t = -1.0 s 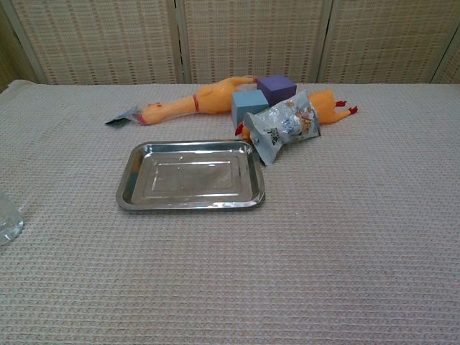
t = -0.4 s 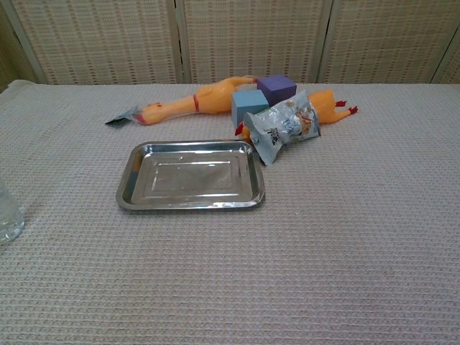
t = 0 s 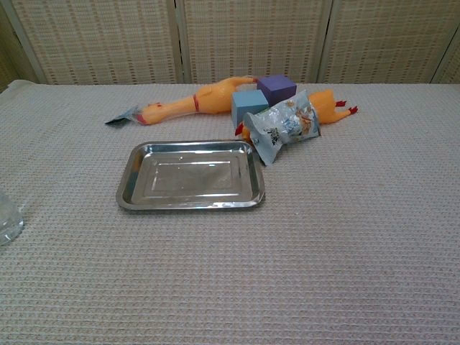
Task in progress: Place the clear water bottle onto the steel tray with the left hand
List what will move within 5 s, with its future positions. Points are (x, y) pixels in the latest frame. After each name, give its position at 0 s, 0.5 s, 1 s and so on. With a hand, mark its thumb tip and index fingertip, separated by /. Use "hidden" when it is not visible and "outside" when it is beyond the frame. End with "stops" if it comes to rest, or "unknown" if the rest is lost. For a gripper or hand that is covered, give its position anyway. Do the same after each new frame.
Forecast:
clear water bottle: (7, 218) (7, 218) (7, 214) (7, 213) (11, 165) (14, 188) (34, 152) (7, 167) (23, 158) (30, 131) (116, 122)
left robot hand: outside outside outside outside (17, 134)/(9, 86) (7, 192)/(17, 153) (41, 170)/(55, 128) (6, 177)/(10, 136) (24, 175)/(33, 127) (43, 152)/(49, 111) (133, 146)/(135, 112)

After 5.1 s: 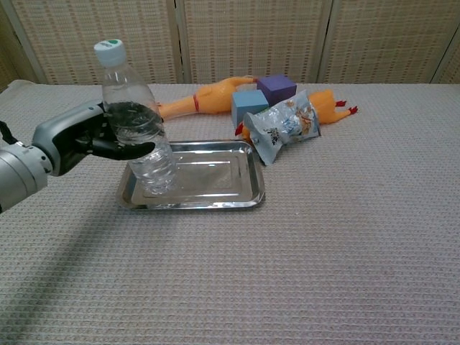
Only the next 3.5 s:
clear water bottle: (137, 122) (170, 136) (175, 137) (170, 139) (169, 139) (164, 138) stops
left robot hand: (155, 146)/(155, 114) (184, 156)/(184, 111) (188, 160)/(189, 110) (182, 170)/(185, 116) (175, 175)/(183, 119) (142, 176)/(155, 122) (120, 178)/(135, 123) outside

